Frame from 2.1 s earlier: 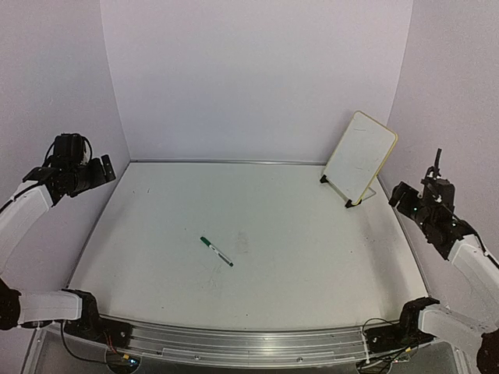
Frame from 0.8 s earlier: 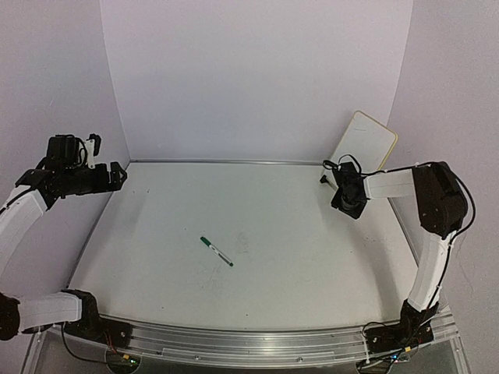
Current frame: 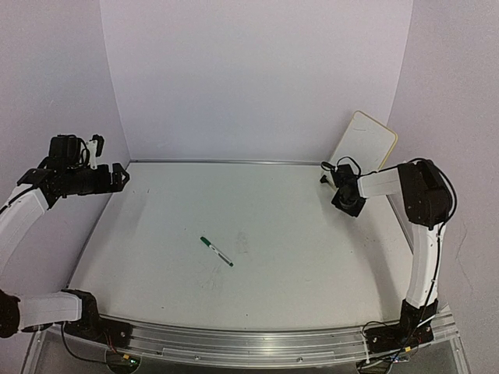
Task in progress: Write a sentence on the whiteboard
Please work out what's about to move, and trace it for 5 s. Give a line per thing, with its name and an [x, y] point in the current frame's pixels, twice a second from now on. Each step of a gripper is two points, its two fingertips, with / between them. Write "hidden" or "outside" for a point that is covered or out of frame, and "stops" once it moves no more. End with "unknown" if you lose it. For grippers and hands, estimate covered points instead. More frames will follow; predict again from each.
yellow-framed whiteboard: [359, 158] [359, 158] [355, 158] [349, 159] [323, 167] [289, 179] [271, 187] stops
left gripper: [129, 178]/[129, 175] [129, 178]/[129, 175] [130, 178]/[129, 176] [130, 179]/[130, 176] [131, 180]/[130, 178] [131, 181]/[130, 178] [131, 181]/[130, 179] [131, 182]/[131, 179] [136, 182]/[135, 180] [141, 183]/[141, 180] [143, 184]/[143, 181]
right gripper: [343, 202]/[355, 206] [346, 203]/[351, 205] [348, 204]/[353, 206] [348, 207]/[352, 209] [330, 219]/[335, 220] [304, 231]/[310, 232] [291, 241]/[296, 241] [289, 246]/[298, 245] [264, 252]/[273, 248] [231, 260]/[238, 254] [224, 263]/[231, 258]

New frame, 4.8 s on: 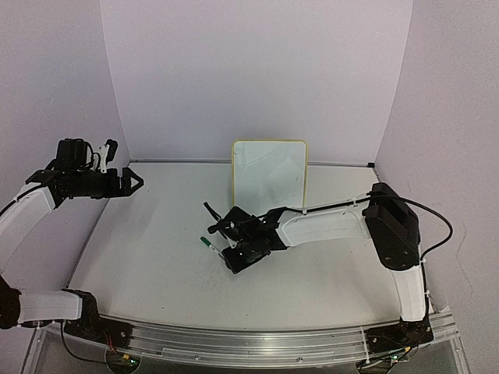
white marker pen: [218, 252] [219, 252] [224, 252] [223, 233] [215, 223] [212, 224] [211, 224] [211, 190] [208, 178] stops
green marker cap: [205, 241] [206, 241] [212, 240] [212, 219] [203, 208] [200, 209] [198, 208] [190, 175] [187, 164] stops
left gripper: [143, 184]/[143, 181] [146, 185]/[146, 181] [156, 188]/[156, 185] [173, 202]/[184, 195] [190, 210]/[203, 199] [198, 208]/[203, 202] [196, 205]/[199, 201] [188, 174]/[189, 169] [184, 165]/[186, 158] stops
right gripper: [226, 265]/[234, 259] [224, 261]/[229, 257] [227, 259]/[231, 256] [232, 248]/[235, 244] [227, 243]/[230, 240] [224, 243]/[226, 240] [223, 242]/[230, 237] [218, 211]/[239, 205] [202, 191]/[222, 187] [195, 177]/[206, 175] [196, 178]/[202, 175]

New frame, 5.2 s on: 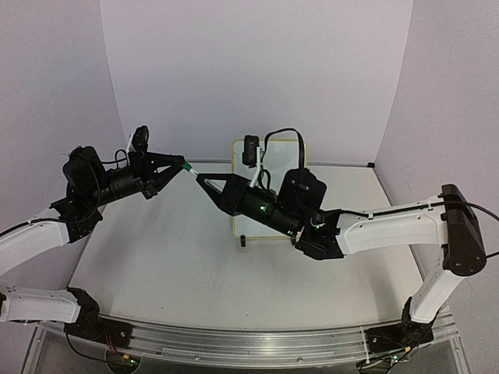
white marker pen: [206, 180] [207, 181] [216, 191] [256, 203] [282, 204] [290, 207] [288, 210] [288, 204] [294, 194] [295, 201] [295, 203]
green marker cap: [186, 165] [185, 165] [182, 163] [164, 166] [179, 234] [187, 264] [194, 265] stops
left gripper: [182, 165]/[184, 160] [182, 165]/[184, 160] [178, 163]/[180, 157] [161, 166]/[163, 160] [178, 233]/[180, 229] [184, 262]/[189, 257] [181, 257]/[194, 251] [190, 218]/[205, 214] [220, 180]/[222, 177] [232, 169]/[233, 166] [235, 170]/[236, 166]
right gripper: [196, 179]/[200, 175] [198, 180]/[201, 176] [213, 193]/[216, 189] [251, 204]/[254, 200] [276, 205]/[278, 201] [283, 209]/[285, 205] [282, 211]/[284, 207] [281, 205]/[284, 201] [288, 196]/[290, 192] [291, 203]/[292, 199] [290, 205]/[292, 201]

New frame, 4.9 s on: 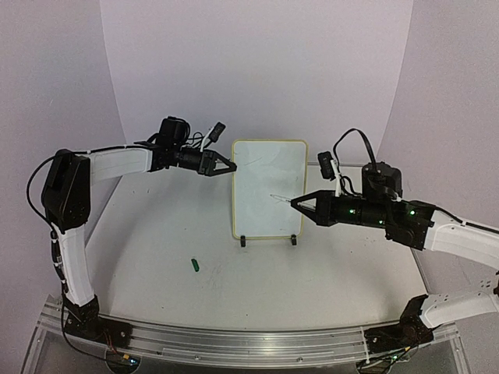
white marker pen: [295, 203] [295, 205] [290, 208] [266, 181] [257, 168] [255, 161] [255, 165] [257, 177] [260, 174] [257, 169] [256, 170]
right gripper: [290, 204]/[292, 200] [290, 206]/[292, 203] [285, 210]/[288, 206] [261, 182]/[262, 179] [251, 169]/[253, 165] [249, 163]/[251, 159] [250, 167]/[251, 163] [252, 177]/[253, 173] [253, 174]/[256, 171] [251, 170]/[253, 167] [250, 171]/[252, 167]

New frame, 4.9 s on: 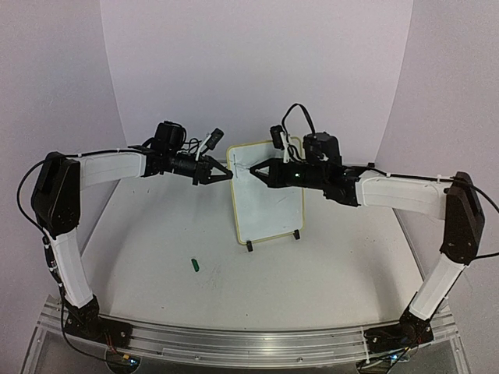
white marker pen: [256, 171] [257, 170] [261, 168] [262, 162] [260, 161] [262, 172] [264, 179] [270, 172] [270, 173] [271, 170] [269, 169]
right gripper: [249, 171]/[251, 168] [252, 170]/[254, 167] [256, 169]/[258, 165] [256, 163]/[258, 159] [254, 162]/[257, 158] [255, 172]/[257, 169] [258, 180]/[259, 177] [264, 172]/[266, 169] [265, 174]/[267, 170] [265, 170]/[267, 167] [263, 169]/[265, 166]

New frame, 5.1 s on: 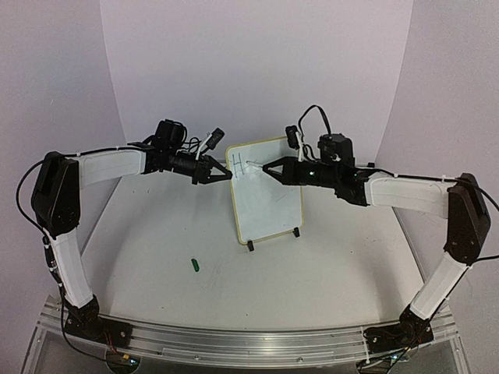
white marker pen: [268, 169] [268, 174] [270, 172] [270, 171] [270, 169] [270, 169] [271, 174] [276, 167] [274, 166] [275, 171] [277, 177]
right gripper: [262, 169]/[264, 166] [262, 174]/[264, 171] [263, 173]/[266, 169] [264, 172]/[266, 168] [264, 170]/[266, 166] [264, 169]/[266, 166] [265, 175]/[267, 172] [270, 167]/[272, 164] [268, 166]/[270, 163] [269, 171]/[271, 168] [271, 177]/[274, 174]

